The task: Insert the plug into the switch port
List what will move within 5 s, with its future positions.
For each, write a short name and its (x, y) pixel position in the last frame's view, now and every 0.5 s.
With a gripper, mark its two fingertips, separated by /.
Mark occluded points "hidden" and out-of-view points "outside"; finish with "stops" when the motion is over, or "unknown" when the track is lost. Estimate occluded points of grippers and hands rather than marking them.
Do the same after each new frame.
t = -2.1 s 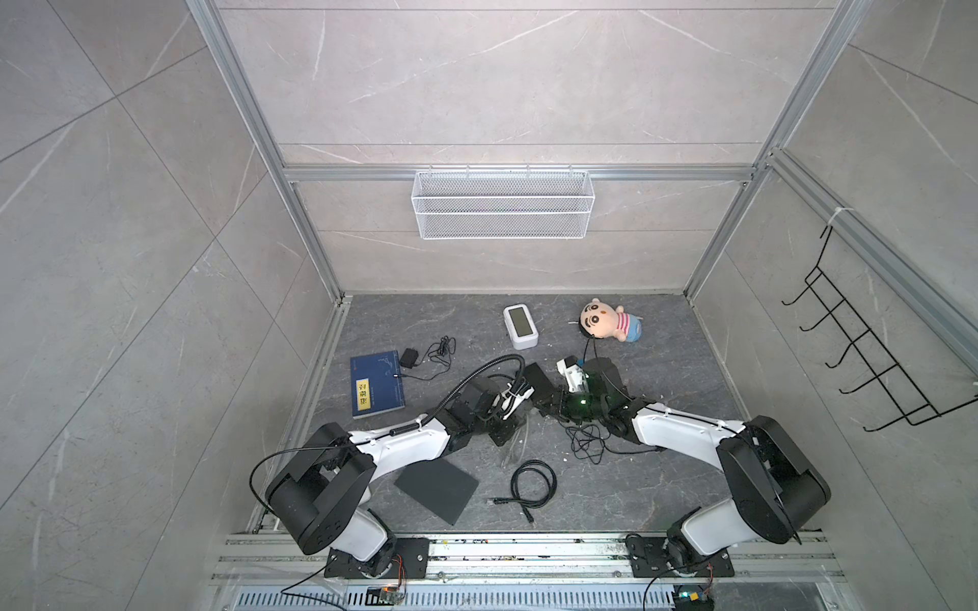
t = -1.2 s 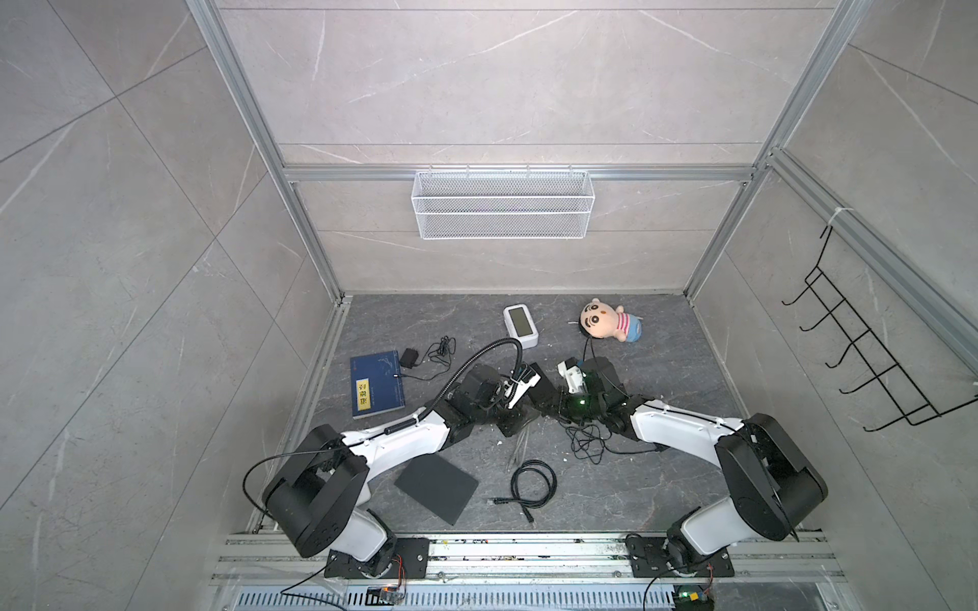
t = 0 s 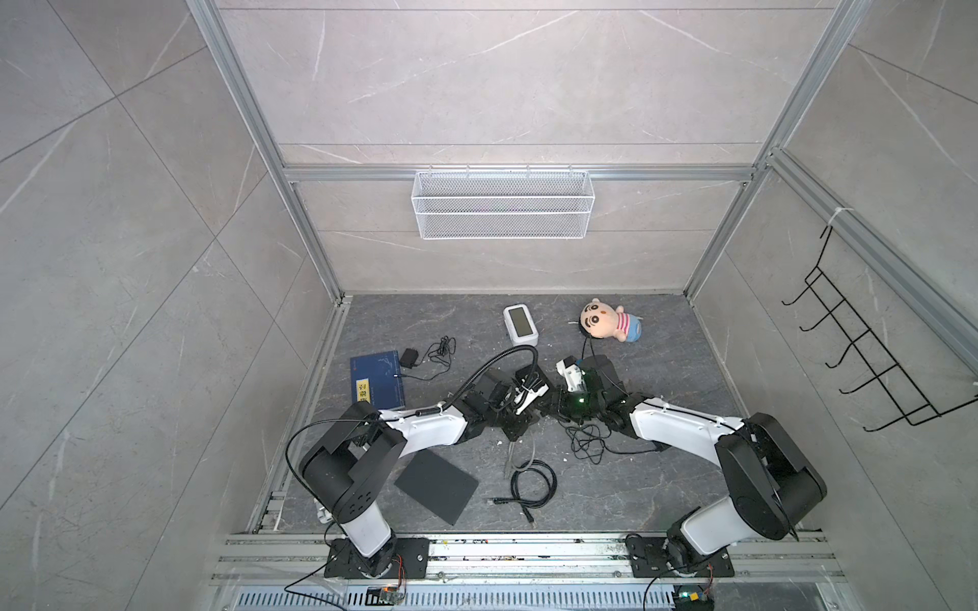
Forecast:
thin gray ethernet cable: (520, 452) (516, 454) (516, 454) (515, 454) (516, 453) (515, 449) (511, 441) stops
right gripper: (550, 397)/(542, 411) (552, 393)/(544, 408) (547, 397)/(538, 411) (546, 396)/(536, 411) (547, 396)/(537, 411) (550, 391)/(546, 406) (556, 383)/(562, 399) (563, 391)/(571, 405) (561, 387)/(568, 400) (550, 374)/(555, 386) (547, 377)/(549, 394)

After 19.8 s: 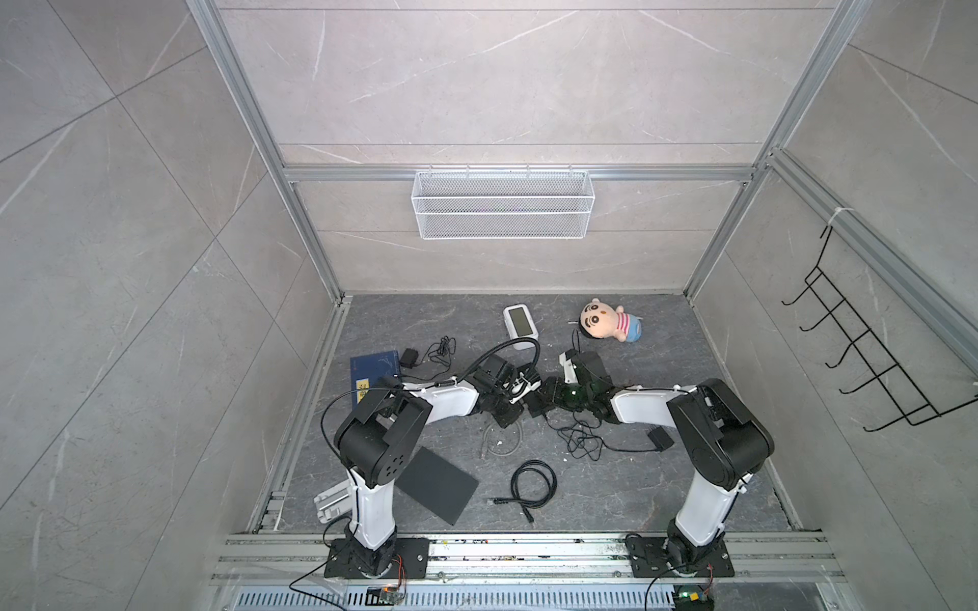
thin gray ethernet cable: (500, 437) (503, 433) (504, 431) (505, 428) (505, 426) (506, 424) stops
short looped black cable: hidden hidden hidden (487, 381) (486, 380) (486, 378) (486, 377) hidden (504, 374) stops
left gripper: (526, 408)/(520, 415) (526, 401)/(520, 409) (526, 397)/(520, 404) (526, 393)/(520, 401) (526, 390)/(520, 397) (526, 387)/(520, 395) (526, 385)/(520, 393) (528, 387)/(522, 395) (524, 378)/(518, 386) (517, 371)/(511, 383) (510, 370)/(504, 386)

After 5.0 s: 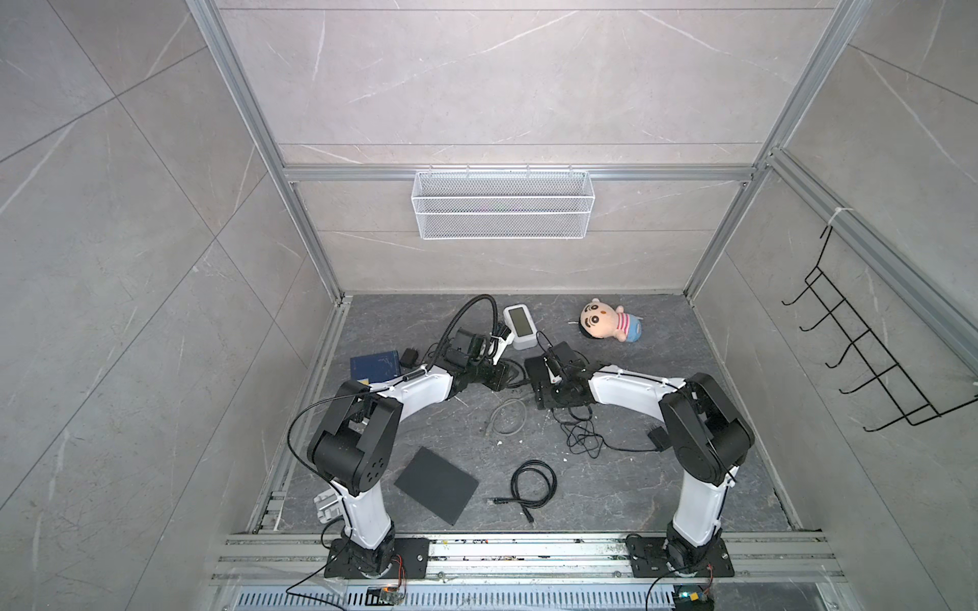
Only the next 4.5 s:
small black network switch: (539, 382) (595, 398) (623, 399) stops
thin gray ethernet cable: (506, 417) (553, 421) (576, 416) (574, 414) stops
black power adapter with tangled cord: (601, 437) (616, 450) (625, 448) stops
coiled black ethernet cable: (529, 486) (529, 486) (529, 486) (529, 486) (529, 486) (534, 472) (541, 454) stops
short looped black cable: (507, 374) (559, 379) (589, 375) stops
left gripper: (510, 370)/(504, 386) (518, 373)/(504, 388) (528, 388)/(513, 404) (533, 432)/(517, 450) (533, 463)/(519, 478) (534, 454)/(522, 466) (514, 438)/(503, 448) (402, 474)/(388, 480) (405, 503)/(388, 489) (423, 474)/(411, 461)
right gripper: (535, 388)/(550, 393) (586, 404)/(603, 410) (613, 406)/(631, 414) (601, 404)/(605, 420) (594, 405)/(591, 425) (590, 408)/(587, 427) (582, 410)/(579, 430) (567, 412)/(565, 434) stops

